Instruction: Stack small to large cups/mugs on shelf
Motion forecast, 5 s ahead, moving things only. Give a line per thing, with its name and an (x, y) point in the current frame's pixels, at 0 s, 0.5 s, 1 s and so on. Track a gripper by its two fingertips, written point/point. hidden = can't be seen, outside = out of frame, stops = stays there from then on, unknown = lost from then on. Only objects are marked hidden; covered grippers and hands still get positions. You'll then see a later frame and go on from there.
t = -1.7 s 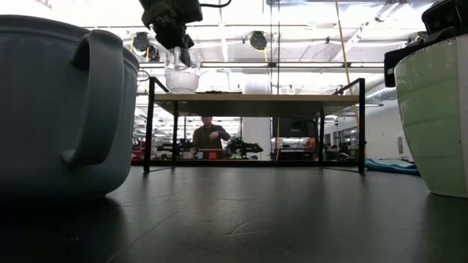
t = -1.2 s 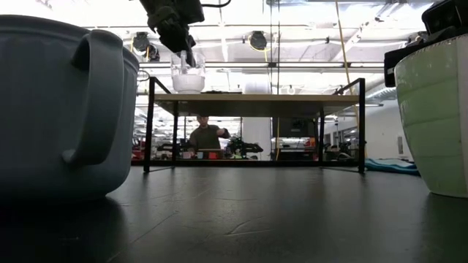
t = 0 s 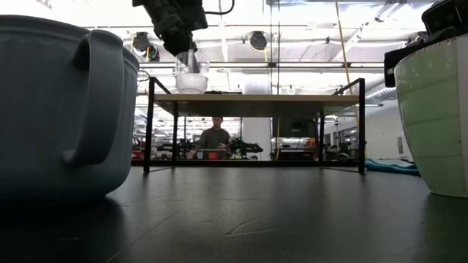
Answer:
left gripper: (189, 72)/(198, 73) (186, 72)/(198, 74) (184, 70)/(197, 74) (184, 66)/(197, 69) (187, 51)/(198, 55) (187, 39)/(195, 42) (178, 23)/(185, 26) (140, 0)/(146, 4) (124, 20)/(134, 28) (106, 40)/(118, 43) (94, 54)/(111, 56)

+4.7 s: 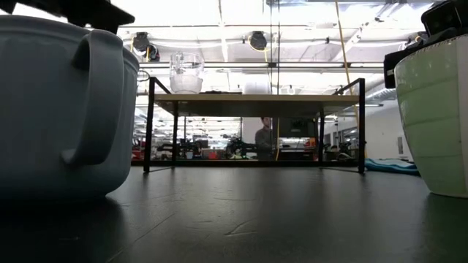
left gripper: (99, 47)/(112, 50) (91, 58)/(110, 60) (77, 73)/(102, 75) (51, 84)/(80, 85) (42, 88)/(73, 89) (33, 92)/(65, 93) (26, 95)/(58, 96) (26, 94)/(58, 96) (26, 91)/(59, 92) (30, 87)/(64, 88) (36, 81)/(72, 83)

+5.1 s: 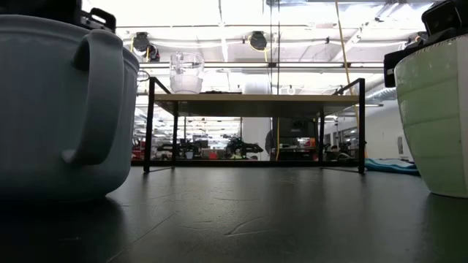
left gripper: (37, 80)/(73, 82) (22, 51)/(58, 55) (11, 46)/(44, 51) (0, 40)/(29, 47) outside outside outside outside outside outside (62, 4)/(75, 15)

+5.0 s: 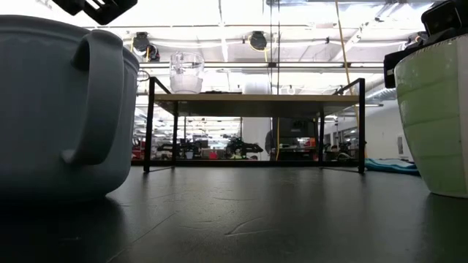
large blue-gray mug: (51, 111) (51, 111) (51, 111) (51, 111) (40, 99) (34, 99) (31, 104) (32, 105) (26, 108) (36, 110) (64, 97)
left gripper: (62, 4)/(75, 15) (66, 0)/(78, 9) (97, 17)/(113, 24) (100, 56)/(120, 57) (92, 74)/(113, 74) (91, 79)/(110, 79) (91, 82)/(107, 82) (95, 83)/(107, 83) (97, 84)/(105, 84) (107, 81)/(115, 80) (113, 69)/(122, 67)

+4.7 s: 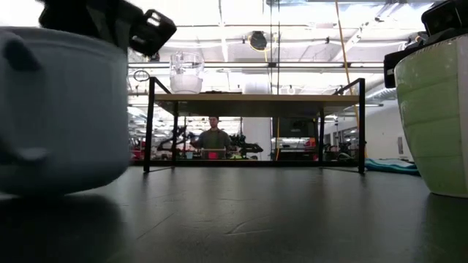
large blue-gray mug: (45, 111) (76, 87) (93, 64) (106, 42) (102, 23) (93, 36) (95, 44) (104, 48) (140, 33) (177, 18) (204, 7)
left gripper: (113, 79)/(121, 77) (113, 62)/(123, 60) (115, 44)/(125, 42) (118, 26)/(127, 24) (110, 11)/(118, 9) (99, 23)/(108, 20) (91, 31)/(99, 28) (85, 35)/(92, 32) (121, 27)/(127, 27) (157, 19)/(162, 21) (185, 14)/(188, 17)

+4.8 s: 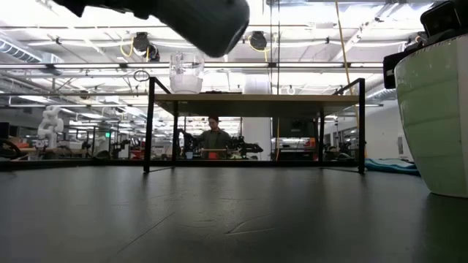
large blue-gray mug: (199, 9) (211, 5) (223, 11) (230, 23) (230, 20) (232, 11) (245, 0) (262, 4) (260, 13) (256, 20) (252, 28)
left gripper: (179, 15)/(183, 18) (193, 12)/(197, 15) (207, 13)/(210, 17) (216, 17)/(218, 20) (216, 15)/(219, 18) (217, 8)/(220, 11) (229, 0)/(231, 0) (246, 1)/(249, 3) (247, 6)/(249, 10) (244, 14)/(245, 18) (241, 22)/(240, 26)

